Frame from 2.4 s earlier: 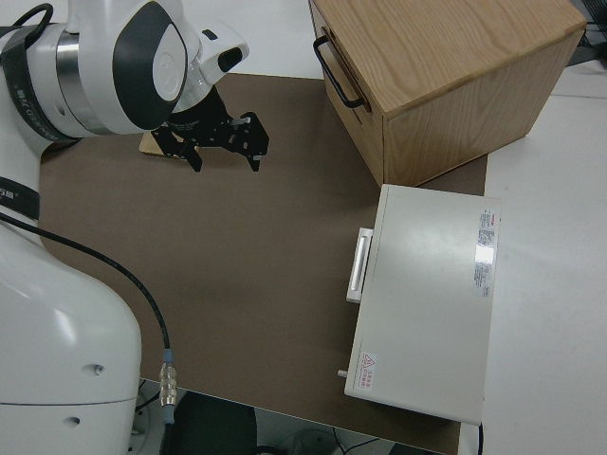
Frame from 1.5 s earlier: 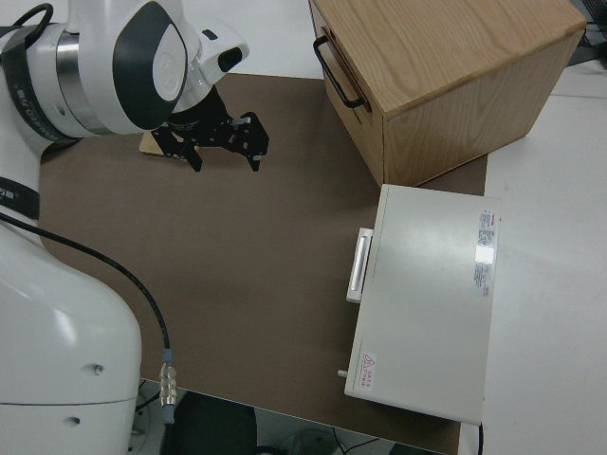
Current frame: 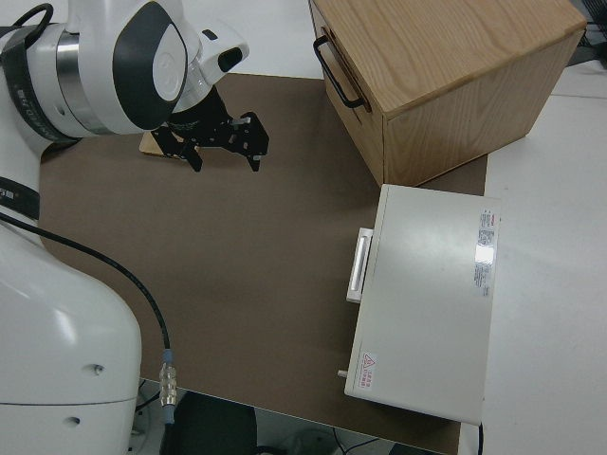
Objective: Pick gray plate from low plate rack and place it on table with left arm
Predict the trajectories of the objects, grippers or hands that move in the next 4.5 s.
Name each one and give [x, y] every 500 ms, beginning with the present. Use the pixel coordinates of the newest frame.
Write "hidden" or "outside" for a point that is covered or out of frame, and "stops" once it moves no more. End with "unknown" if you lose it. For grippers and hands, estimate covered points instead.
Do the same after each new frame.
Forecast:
gray plate: hidden hidden hidden hidden hidden [25, 226] [37, 232] [45, 236] stops

